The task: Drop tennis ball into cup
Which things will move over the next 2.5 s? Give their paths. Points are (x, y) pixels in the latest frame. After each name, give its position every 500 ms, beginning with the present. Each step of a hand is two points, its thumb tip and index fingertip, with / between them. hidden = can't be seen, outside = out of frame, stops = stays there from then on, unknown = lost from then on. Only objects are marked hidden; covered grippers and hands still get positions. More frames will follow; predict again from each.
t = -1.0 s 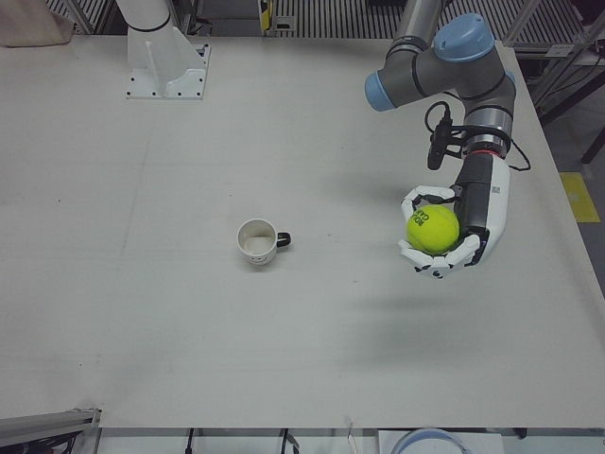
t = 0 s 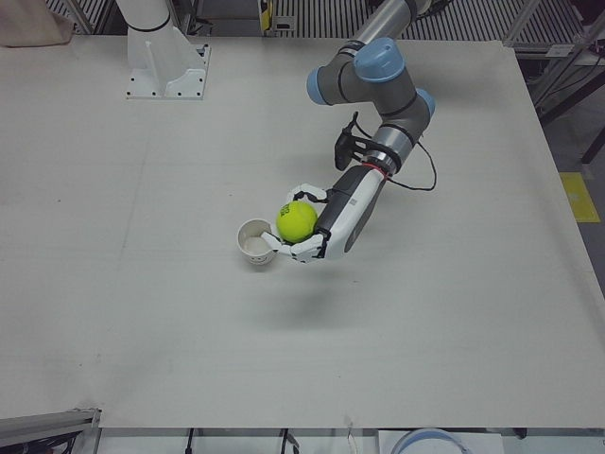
yellow tennis ball: (297, 222) (254, 220) (246, 224) (249, 230) (255, 236) (260, 243)
white robot hand: (285, 212)/(263, 235) (248, 207)/(225, 230) (236, 214)/(228, 240) (247, 217)/(236, 243) (262, 221)/(244, 245) (277, 224)/(252, 248)

